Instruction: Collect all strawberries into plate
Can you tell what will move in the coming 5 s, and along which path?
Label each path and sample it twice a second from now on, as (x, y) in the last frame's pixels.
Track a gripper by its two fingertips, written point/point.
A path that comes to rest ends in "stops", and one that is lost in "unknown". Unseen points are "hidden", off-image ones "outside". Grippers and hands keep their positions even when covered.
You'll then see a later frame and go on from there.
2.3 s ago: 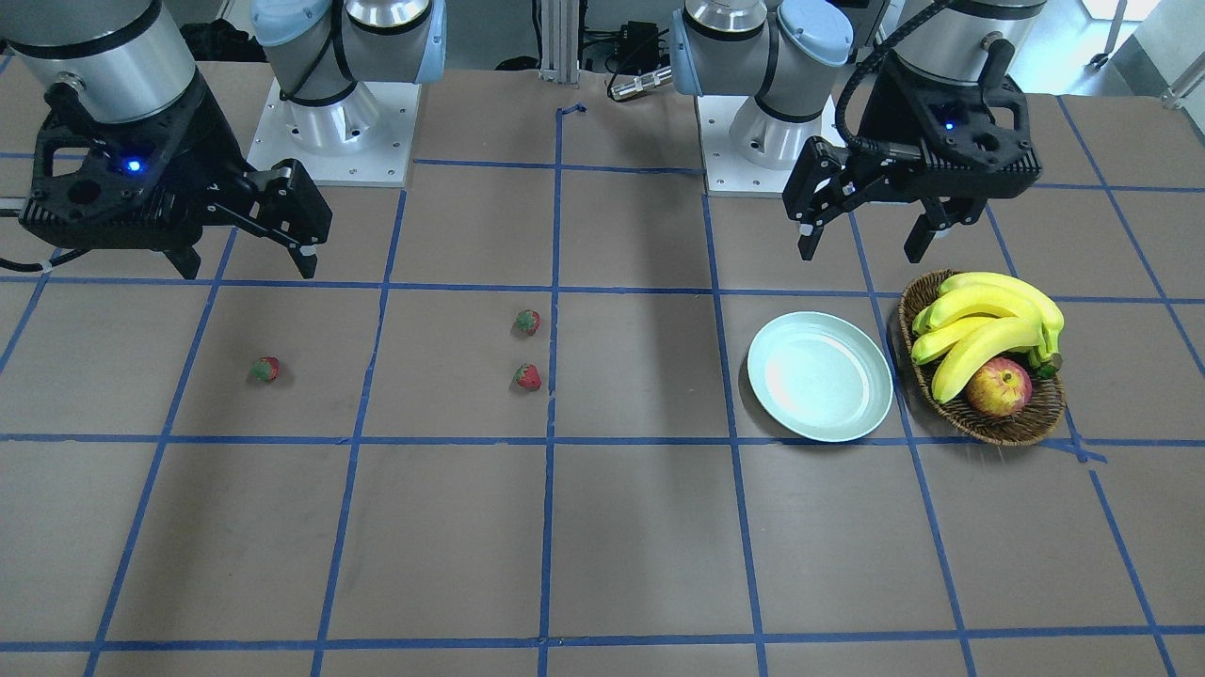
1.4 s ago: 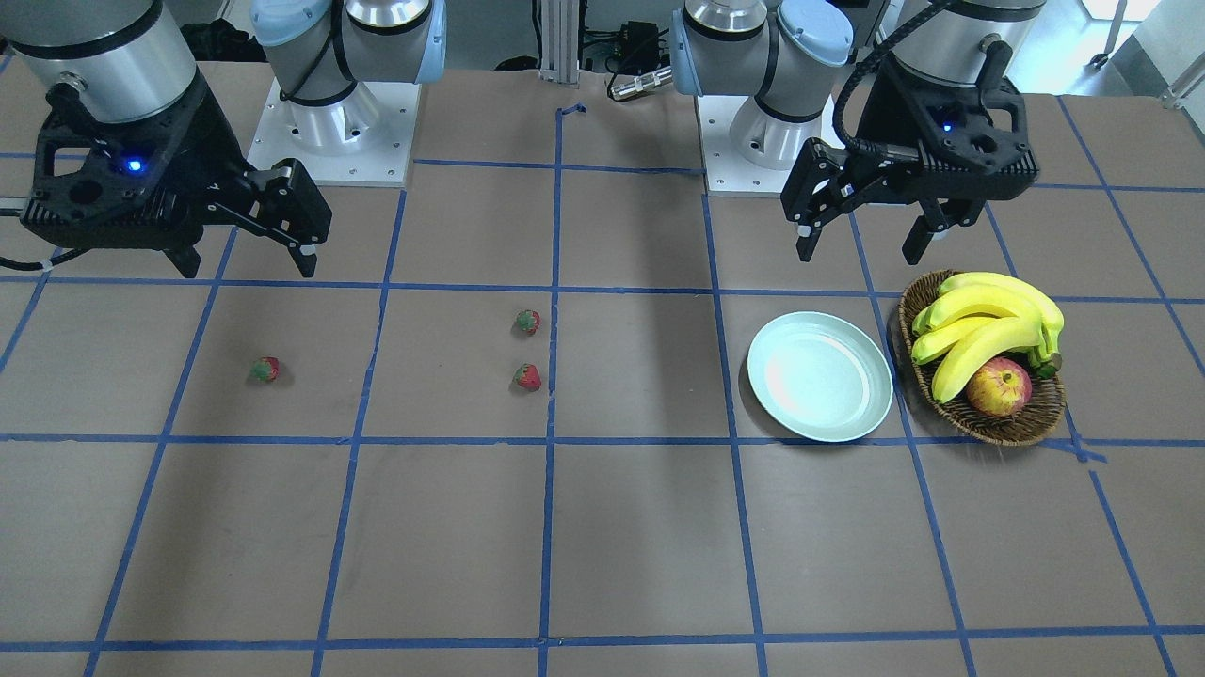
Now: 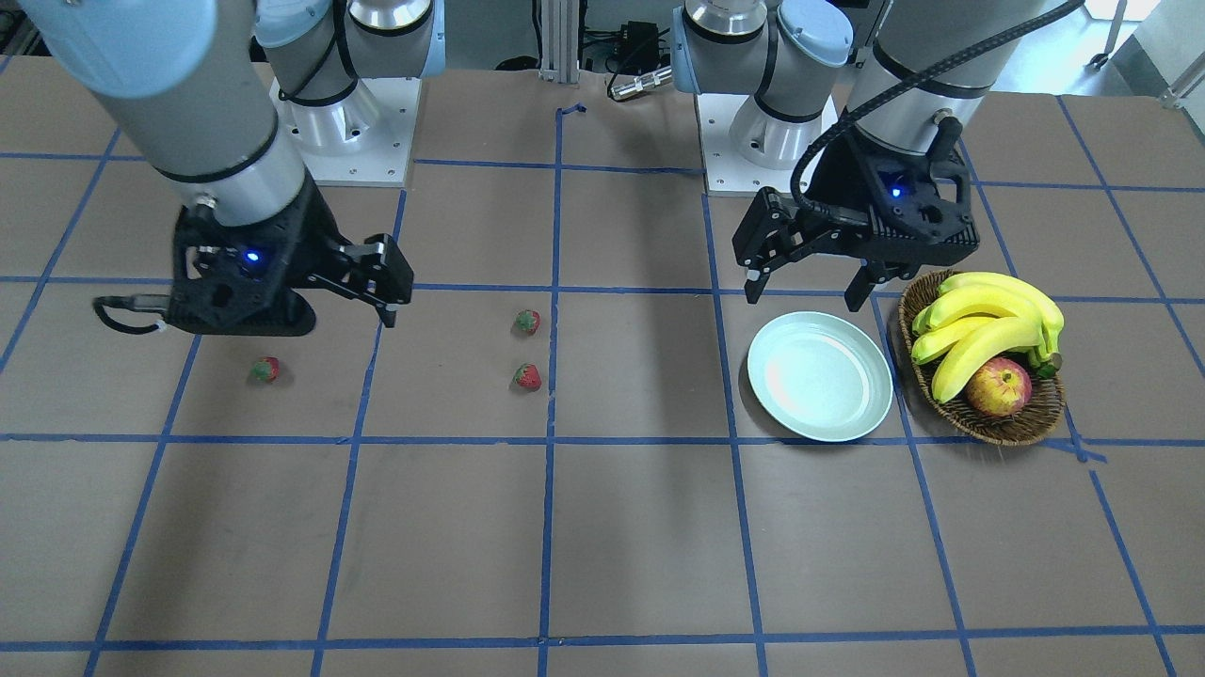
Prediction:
red strawberry: (527, 378) (527, 378) (527, 378) (535, 378) (556, 377) hidden hidden (619, 367) stops
robot's left gripper: (847, 303)/(756, 297) (809, 310)/(717, 299) (837, 289)/(741, 283) (846, 282)/(750, 277) (850, 281)/(753, 276) (856, 280)/(758, 276) (859, 281)/(762, 275) (860, 281)/(762, 275) (855, 283)/(759, 277) (817, 308)/(730, 307) (746, 354)/(672, 359)
robot's right gripper: (389, 318)/(292, 317) (515, 386)/(440, 384) (552, 388)/(491, 386) (548, 382)/(505, 381) (554, 381)/(531, 381) (612, 372)/(589, 373) (630, 370)/(605, 372) (642, 364)/(579, 368) (555, 354)/(480, 355) (509, 324)/(440, 323) (545, 317)/(487, 316)

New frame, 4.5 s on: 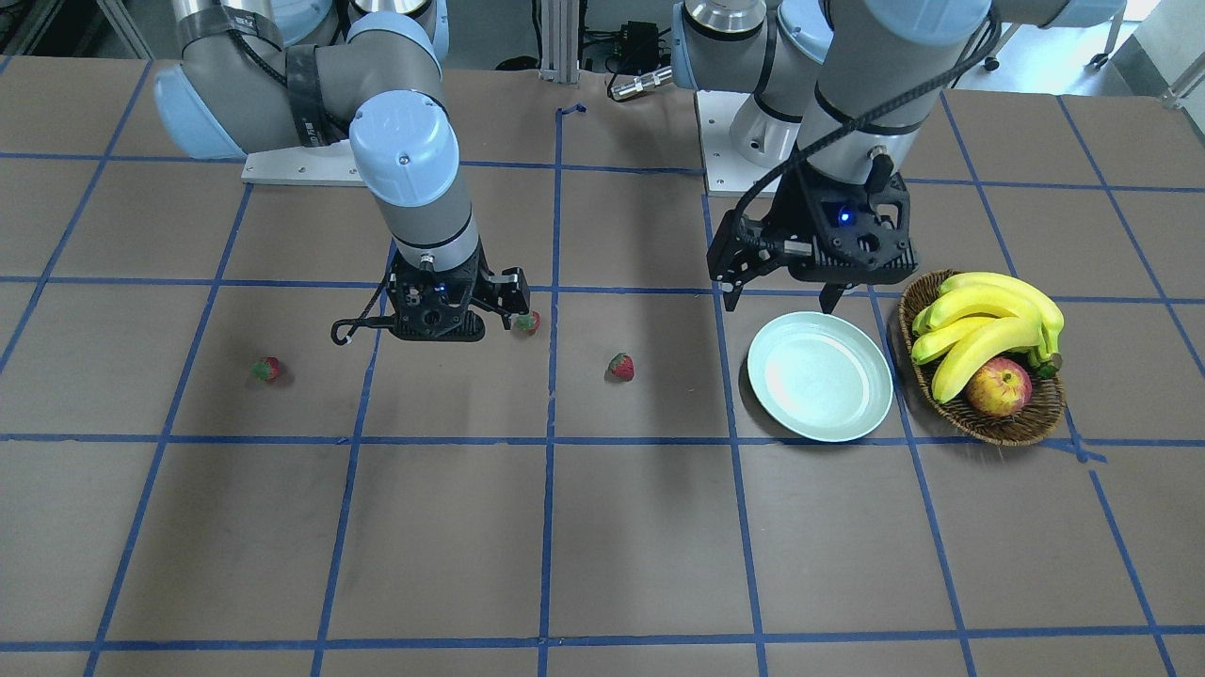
red strawberry: (619, 367) (619, 367) (619, 367) (619, 367) (619, 367) (619, 367) (619, 367) (619, 367) (663, 380) (734, 395) (781, 393)
robot's left gripper: (819, 307)/(732, 306) (748, 352)/(674, 357) (719, 363)/(650, 368) (678, 363)/(613, 368) (665, 363)/(606, 370) (656, 372)/(601, 378) (635, 370)/(603, 373) (629, 370)/(607, 372) (650, 382)/(627, 384) (740, 399)/(716, 400) (812, 398)/(788, 398)
robot's right gripper: (509, 325)/(439, 324) (544, 317)/(486, 316) (549, 326)/(503, 327) (537, 332)/(516, 332) (510, 345)/(487, 344) (521, 342)/(498, 342) (525, 342)/(502, 342) (527, 345)/(504, 345) (530, 345)/(507, 345) (556, 346)/(534, 346) (616, 355)/(593, 356)

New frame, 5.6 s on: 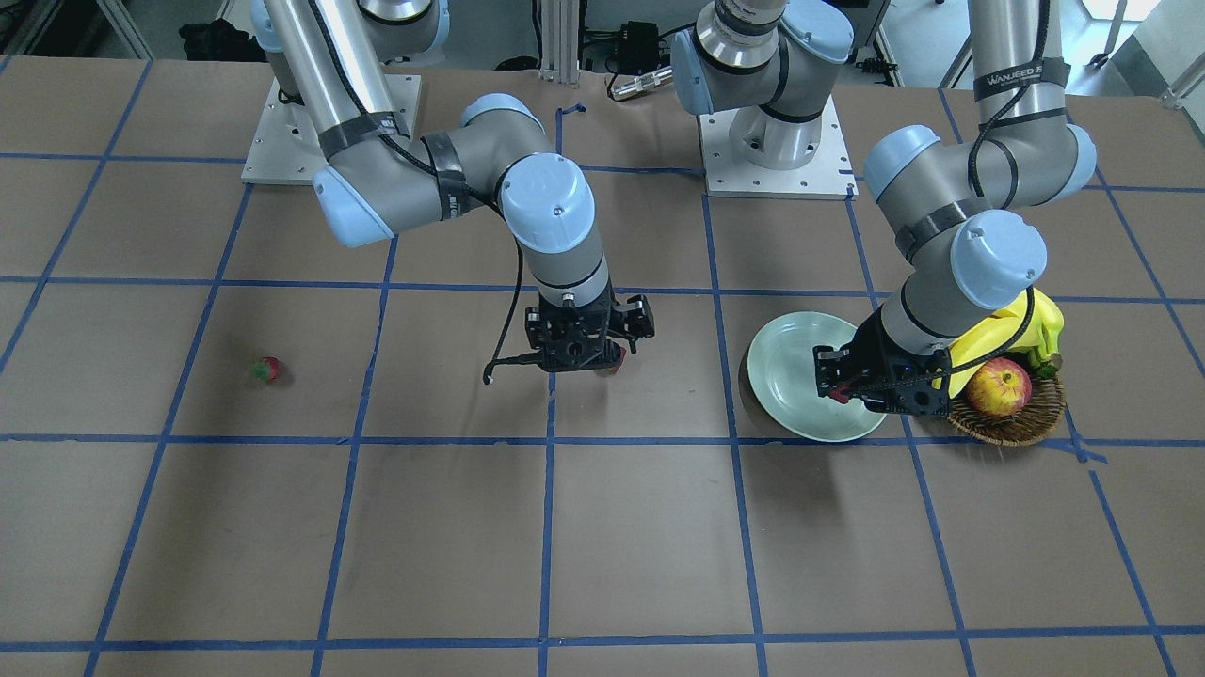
red strawberry: (842, 391) (842, 401) (843, 411) stops
strawberry with green top: (265, 369) (265, 369) (265, 369) (265, 369) (265, 369) (265, 369) (306, 367) (385, 364) (464, 360) hidden hidden
robot's left gripper: (844, 394)/(822, 393) (854, 394)/(812, 391) (818, 385)/(754, 379) (710, 364)/(645, 361) (657, 360)/(596, 360) (642, 362)/(592, 362) (636, 357)/(593, 358) (629, 361)/(607, 361) (704, 374)/(680, 374) (818, 383)/(794, 384) (854, 379)/(831, 379)
robot's right gripper: (631, 349)/(572, 355) (498, 355)/(423, 358) (352, 360)/(274, 363) (302, 359)/(233, 364) (303, 369)/(247, 373) (280, 375)/(257, 376) (276, 381)/(251, 381) (336, 384)/(311, 382) (448, 370)/(424, 367) (591, 364)/(568, 363) (628, 366)/(599, 364)

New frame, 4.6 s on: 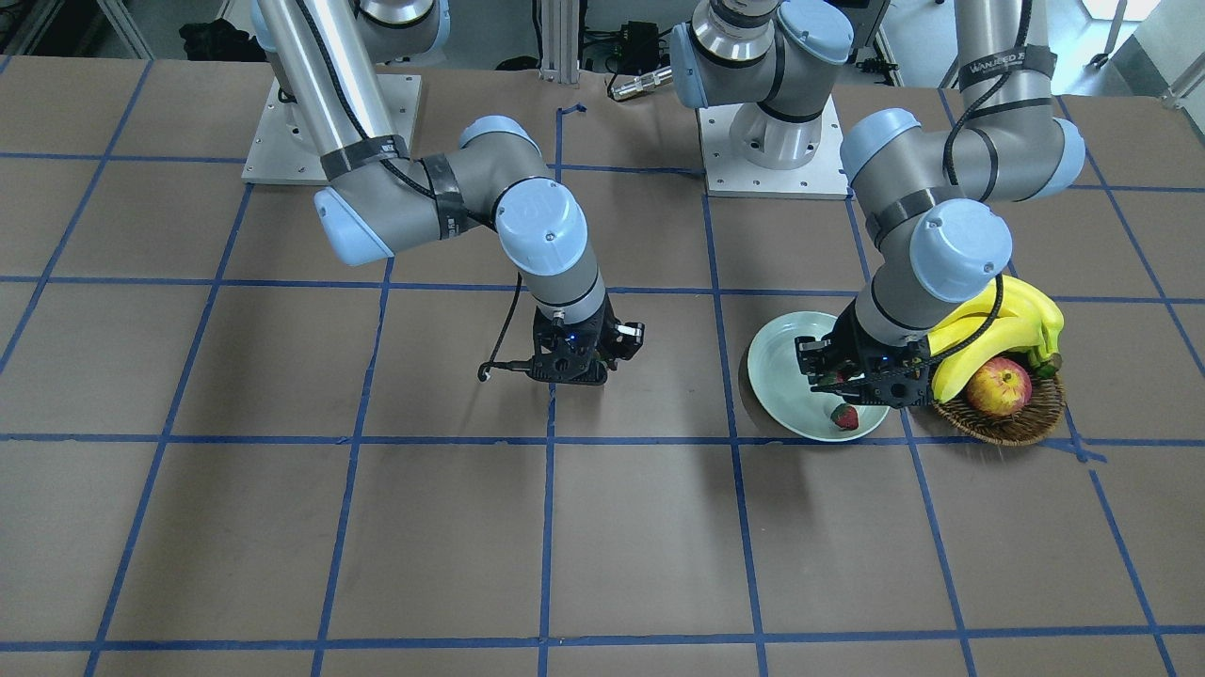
robot's left gripper: (834, 381)/(810, 381) (853, 380)/(831, 380) (867, 375)/(811, 375) (776, 374)/(711, 371) (669, 367)/(606, 369) (647, 368)/(588, 370) (641, 370)/(595, 372) (633, 372)/(603, 373) (641, 379)/(618, 380) (731, 396)/(708, 396) (825, 387)/(801, 386)
robot's right gripper: (610, 365)/(588, 363) (631, 365)/(595, 363) (572, 349)/(500, 347) (423, 296)/(336, 292) (368, 230)/(269, 223) (347, 223)/(246, 217) (339, 224)/(238, 217) stops

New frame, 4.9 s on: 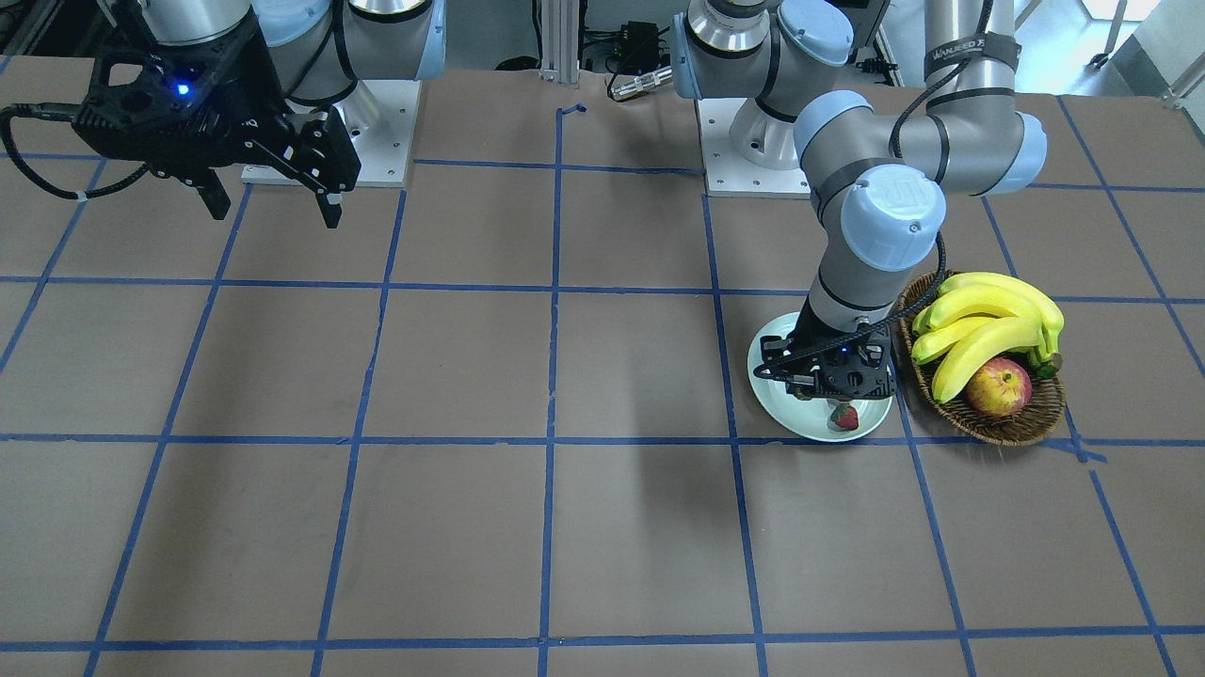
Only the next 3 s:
robot's left gripper: (814, 390)/(790, 389) (831, 377)/(809, 375) (841, 376)/(797, 372) (882, 311)/(803, 303) (904, 243)/(812, 234) (921, 255)/(823, 246) (919, 256)/(821, 245)

